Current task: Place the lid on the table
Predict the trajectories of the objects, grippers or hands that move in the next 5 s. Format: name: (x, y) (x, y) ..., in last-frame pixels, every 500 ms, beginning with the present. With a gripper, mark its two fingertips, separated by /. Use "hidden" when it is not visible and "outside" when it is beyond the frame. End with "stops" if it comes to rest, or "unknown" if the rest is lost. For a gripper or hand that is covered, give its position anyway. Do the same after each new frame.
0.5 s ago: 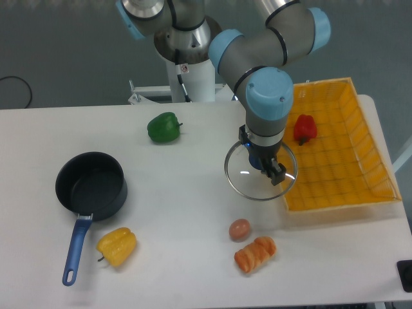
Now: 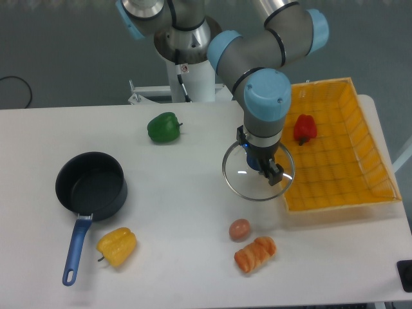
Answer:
glass lid with blue knob: (258, 170) (233, 173) (207, 175) (190, 179) (185, 183) (186, 189) (187, 192) (187, 195) (186, 200) (185, 203) (184, 205)
gripper: (263, 175)/(251, 159) (249, 180)/(237, 164) (212, 182)/(200, 167) (191, 185)/(180, 171) (190, 189)/(179, 175) (190, 195)/(180, 181) (191, 199)/(181, 185) (191, 201)/(181, 187) (190, 207)/(181, 193) (191, 209)/(181, 195) (188, 212)/(178, 198)

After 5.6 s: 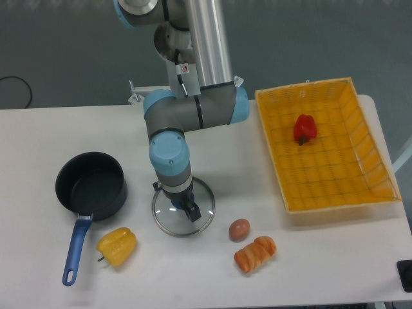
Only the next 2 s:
gripper: (191, 216)/(174, 191) (193, 210)/(175, 185) (227, 203)/(203, 180) (265, 195)/(242, 170) (290, 185)/(269, 157)

